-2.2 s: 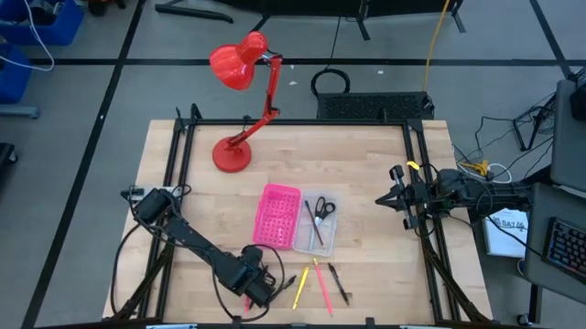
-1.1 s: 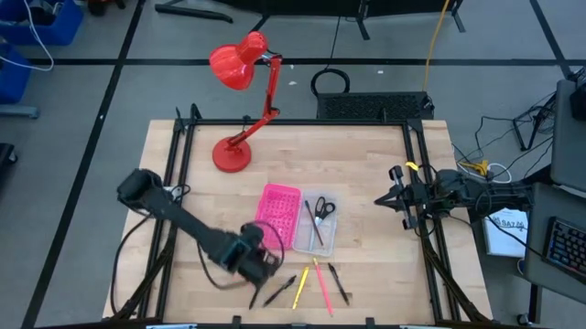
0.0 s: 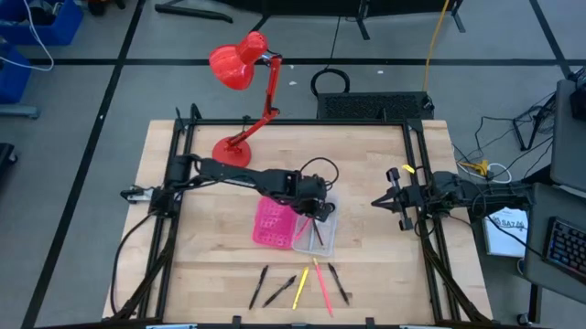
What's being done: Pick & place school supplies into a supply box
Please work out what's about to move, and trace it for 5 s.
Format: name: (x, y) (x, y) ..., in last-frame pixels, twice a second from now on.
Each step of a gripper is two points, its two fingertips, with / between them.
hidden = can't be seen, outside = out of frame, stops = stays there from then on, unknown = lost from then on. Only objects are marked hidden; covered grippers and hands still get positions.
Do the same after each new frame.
robot's left gripper: (313, 211)/(315, 212) (312, 209)/(314, 210) (310, 213)/(316, 216) (301, 186)/(307, 193) (244, 176)/(245, 177) (243, 204)/(243, 204) (231, 199)/(231, 200) (232, 200)/(232, 200) (232, 197)/(232, 199) (224, 171)/(224, 171) (222, 167)/(223, 170)
robot's right gripper: (373, 203)/(373, 203) (373, 203)/(373, 203) (373, 203)/(373, 203) (372, 203)/(372, 203) (374, 202)/(374, 202) (374, 201)/(374, 201) (376, 200)/(376, 200) (373, 184)/(373, 184) (367, 190)/(367, 190) (344, 217)/(344, 217) (334, 271)/(334, 271)

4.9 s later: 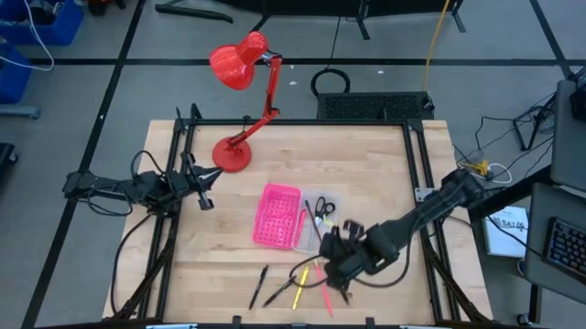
black pen: (339, 283) hidden hidden hidden hidden hidden hidden (334, 261) (324, 243) (313, 224) (308, 222)
thin dark pencil: (314, 223) (314, 223) (314, 223) (314, 223) (314, 223) (312, 223) (306, 224) (301, 224) stops
robot's right gripper: (333, 258)/(333, 258) (339, 292)/(339, 292) (333, 296)/(342, 290) (341, 294)/(351, 287) (350, 284)/(356, 280) (357, 277)/(358, 276) (341, 275)/(342, 275) (333, 270)/(334, 269) (310, 226)/(312, 226) (309, 226)/(310, 226) (302, 228)/(306, 228)

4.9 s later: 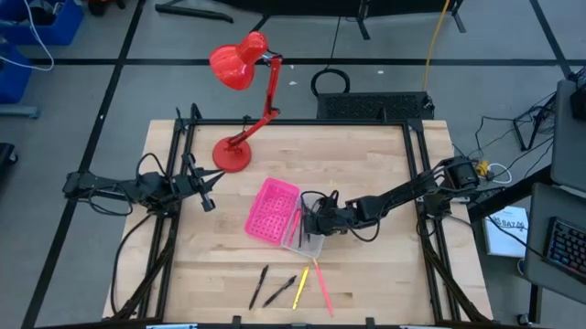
robot's left gripper: (225, 170)/(226, 172) (225, 170)/(226, 172) (224, 169)/(225, 171) (234, 187)/(234, 189) (238, 180)/(239, 182) (243, 192)/(243, 194) (255, 212)/(255, 215) (261, 219)/(261, 222) (258, 222)/(258, 225) (261, 227)/(261, 231) (268, 233)/(269, 236)
robot's right gripper: (305, 229)/(308, 229) (297, 230)/(300, 229) (302, 233)/(302, 233) (333, 195)/(333, 195) (348, 191)/(348, 191) (359, 188)/(359, 188) (360, 180)/(360, 180) stops

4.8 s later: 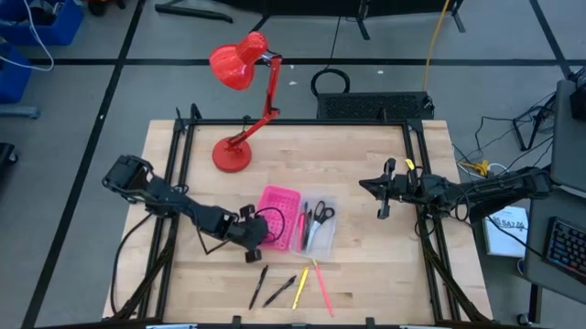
robot's left gripper: (267, 234)/(268, 238) (276, 228)/(277, 232) (299, 264)/(297, 268) (321, 276)/(320, 280) (321, 262)/(320, 266) (327, 250)/(326, 253) (324, 260)/(322, 263) (273, 265)/(272, 266) (240, 264)/(240, 264) (245, 237)/(245, 238) (243, 246)/(243, 246)

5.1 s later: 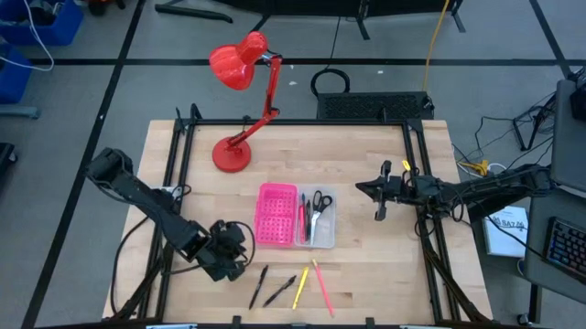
black pen: (258, 287) (258, 287) (258, 287) (258, 287) (258, 287) hidden hidden hidden (320, 226) stops
robot's left gripper: (246, 250)/(246, 251) (250, 265)/(250, 265) (254, 293)/(255, 294) (248, 292)/(257, 300) (248, 295)/(256, 303) (249, 290)/(253, 294) (256, 284)/(257, 284) (294, 271)/(295, 272) (317, 237)/(318, 237) (318, 232)/(320, 232) (318, 229)/(319, 230)
robot's right gripper: (355, 184)/(355, 184) (356, 200)/(356, 200) stops

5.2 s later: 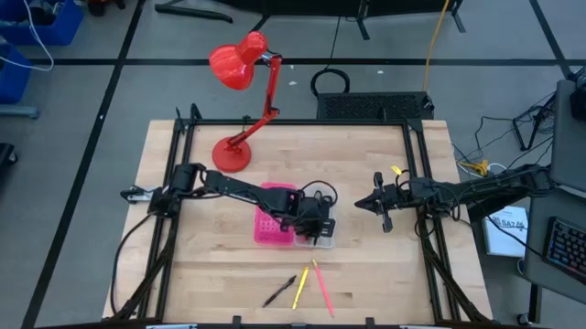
robot's left gripper: (317, 233)/(320, 234) (324, 236)/(328, 238) (296, 185)/(296, 185) (232, 170)/(232, 170) (237, 184)/(237, 186) (224, 189)/(224, 190) (228, 195)/(228, 195) (228, 201)/(228, 201) (228, 189)/(228, 191) stops
robot's right gripper: (354, 204)/(354, 204) (354, 203)/(354, 203) (355, 203)/(355, 203) (355, 203)/(355, 203) (355, 201)/(355, 201) (357, 199)/(357, 199) (356, 198)/(356, 198) (354, 190)/(354, 190) (340, 214)/(340, 214) (320, 265)/(320, 265) (314, 267)/(314, 267)

